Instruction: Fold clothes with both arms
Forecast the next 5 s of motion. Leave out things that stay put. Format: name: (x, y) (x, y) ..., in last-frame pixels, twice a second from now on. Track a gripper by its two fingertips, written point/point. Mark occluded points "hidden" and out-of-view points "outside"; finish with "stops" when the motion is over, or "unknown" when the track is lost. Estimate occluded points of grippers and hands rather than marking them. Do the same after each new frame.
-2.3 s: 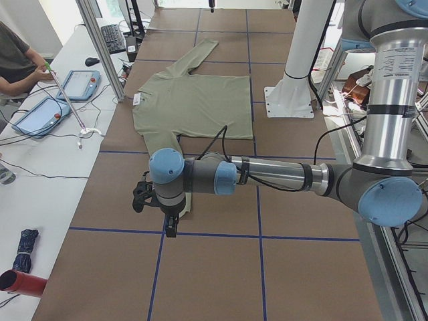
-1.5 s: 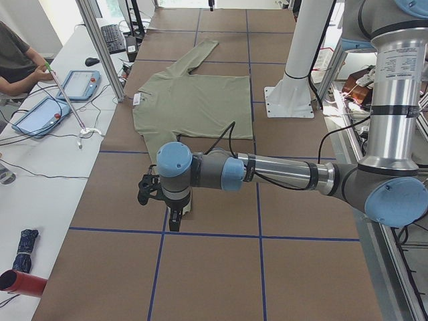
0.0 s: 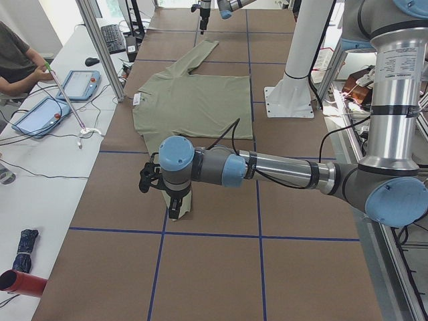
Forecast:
robot's left gripper: (176, 213)/(181, 189) (176, 213)/(181, 189) (176, 213)/(181, 189) (176, 213)/(181, 189) (176, 212)/(181, 188) (175, 211)/(181, 187) (175, 211)/(181, 187) (175, 209)/(181, 185) (176, 207)/(182, 184) (179, 200)/(185, 177) (179, 201)/(181, 181)
robot's right gripper: (202, 35)/(205, 31) (202, 39)/(206, 35) (203, 40)/(206, 37) (205, 39)/(205, 39) (204, 40)/(204, 40) (191, 54)/(191, 54) (173, 74)/(174, 74) (175, 101)/(175, 101) (174, 111)/(176, 110) (173, 106)/(181, 104) (181, 79)/(190, 78)

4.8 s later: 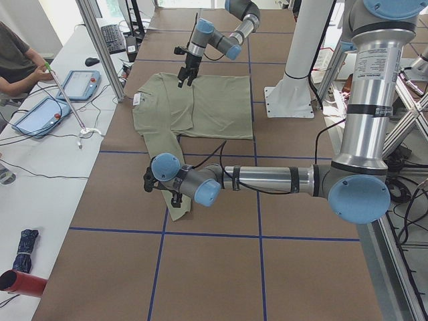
robot's left gripper: (179, 201)/(182, 180) (174, 209)/(176, 190) (168, 220)/(171, 203) (168, 221)/(170, 204) (171, 221)/(173, 205) (173, 221)/(175, 206) (174, 221)/(175, 206) (175, 222)/(176, 208) (176, 223)/(177, 211) (175, 217)/(175, 216) (172, 187)/(172, 186)
robot's right gripper: (179, 89)/(188, 87) (184, 63)/(192, 63) (185, 60)/(193, 59) stops

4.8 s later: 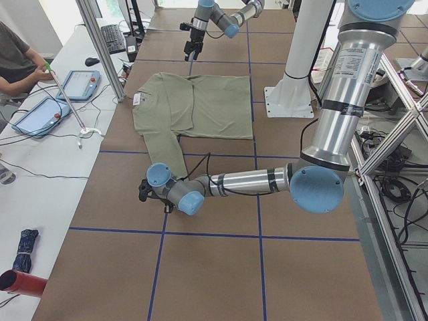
olive green long-sleeve shirt: (187, 116) (188, 112) (190, 108) (191, 107) stops
robot's left gripper: (173, 202)/(173, 202) (171, 144)/(171, 143) (180, 87)/(180, 86) (186, 64)/(186, 64) (190, 66)/(189, 58) (195, 72)/(193, 57) (202, 88)/(202, 73) (206, 97)/(206, 82) stops
robot's right gripper: (186, 61)/(194, 60) (187, 55)/(195, 54) (190, 41)/(196, 39) (193, 33)/(198, 30) (193, 33)/(198, 30) (197, 40)/(201, 37) (214, 60)/(219, 57) (234, 73)/(240, 69) (240, 77)/(246, 73) (242, 78)/(247, 75) (243, 79)/(248, 76)

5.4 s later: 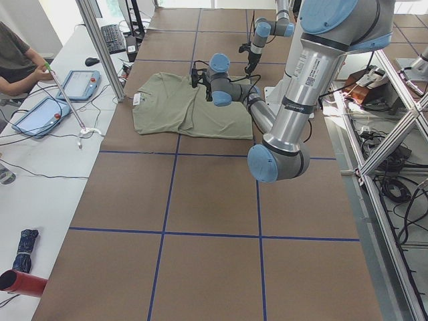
robot's left gripper: (207, 99)/(207, 84) (213, 112)/(211, 97) (233, 118)/(229, 106) (243, 127)/(237, 115) (247, 136)/(241, 124) (251, 138)/(246, 128) (252, 139)/(247, 131) (251, 140)/(248, 133) (250, 136)/(250, 136) (260, 122)/(260, 121) (263, 106)/(263, 106)
robot's right gripper: (247, 78)/(247, 78) (248, 74)/(248, 74) (247, 73)/(247, 72) (247, 72)/(247, 72) (247, 72)/(247, 72) (247, 72)/(247, 72) (247, 72)/(247, 72) (247, 72)/(247, 72) (247, 72)/(247, 72) (251, 68)/(251, 67) (250, 57)/(250, 56)

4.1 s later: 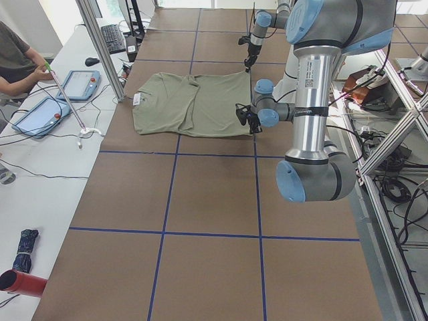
olive green long-sleeve shirt: (193, 105) (191, 105) (190, 104) (188, 104) (183, 104) (180, 104) stops
robot's left gripper: (251, 133)/(251, 132) (263, 117)/(263, 117) (259, 102)/(259, 102) (222, 101)/(222, 100) (187, 113)/(187, 112) (163, 122)/(163, 122) (156, 128)/(155, 128) (154, 131)/(154, 130) (154, 133)/(153, 129) (154, 134)/(152, 125) (154, 134)/(152, 124)
robot's right gripper: (247, 72)/(247, 72) (253, 65)/(253, 65) (245, 53)/(245, 53) (222, 52)/(222, 52) (195, 57)/(195, 57) (178, 64)/(178, 64) (171, 69)/(171, 68) (169, 71)/(169, 70) (166, 71)/(169, 69) (180, 69)/(185, 67) (201, 72)/(207, 70)

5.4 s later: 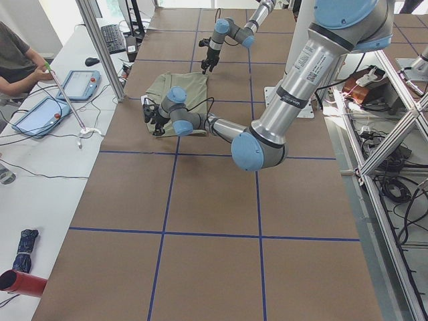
olive green long-sleeve shirt: (177, 104) (177, 104) (177, 104) (182, 102) (191, 98) (203, 94) (216, 91) (223, 88) stops
robot's left gripper: (154, 135)/(152, 125) (154, 135)/(152, 125) (154, 136)/(152, 126) (155, 137)/(153, 127) (158, 129)/(156, 118) (174, 116)/(172, 104) (191, 108)/(187, 96) (210, 116)/(204, 105) (219, 122)/(213, 113) (220, 124)/(214, 115) (221, 124)/(216, 116)
robot's right gripper: (204, 74)/(210, 72) (204, 76)/(210, 74) (206, 76)/(208, 75) (206, 72)/(206, 72) (229, 67)/(229, 66) (264, 63)/(265, 63) (260, 65)/(265, 59) (229, 58)/(238, 54) (215, 57)/(224, 52) (213, 58)/(221, 53) (212, 59)/(220, 54)

